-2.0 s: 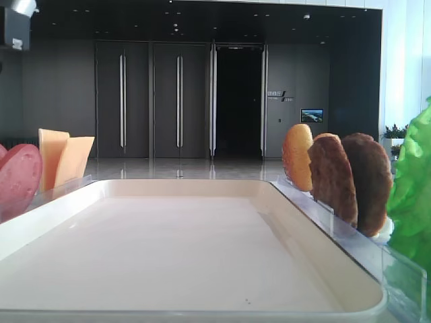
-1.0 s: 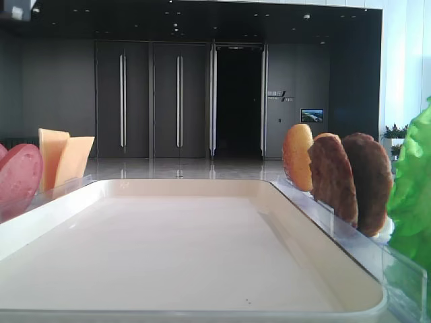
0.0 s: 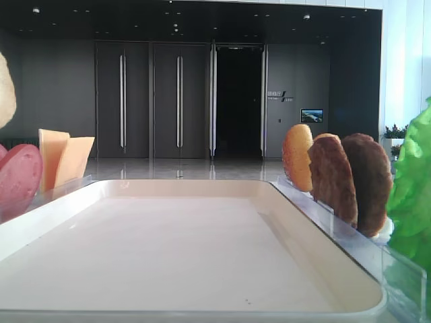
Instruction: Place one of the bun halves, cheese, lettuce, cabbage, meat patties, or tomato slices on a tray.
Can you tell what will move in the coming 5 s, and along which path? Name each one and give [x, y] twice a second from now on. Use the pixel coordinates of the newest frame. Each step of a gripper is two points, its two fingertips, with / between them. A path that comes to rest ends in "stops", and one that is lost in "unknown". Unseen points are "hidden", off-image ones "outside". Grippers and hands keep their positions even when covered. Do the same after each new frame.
toasted bottom bun half: [2, 92] [53, 117] [102, 139] [146, 150] [190, 161] [187, 206] [164, 233] [157, 259] stops
robot's left gripper: outside [30, 95]/[47, 83] [79, 128]/[95, 117] [160, 116]/[172, 103] [178, 148]/[188, 135] [176, 196]/[187, 183] [134, 245]/[183, 196] [27, 215]/[108, 159] outside outside outside

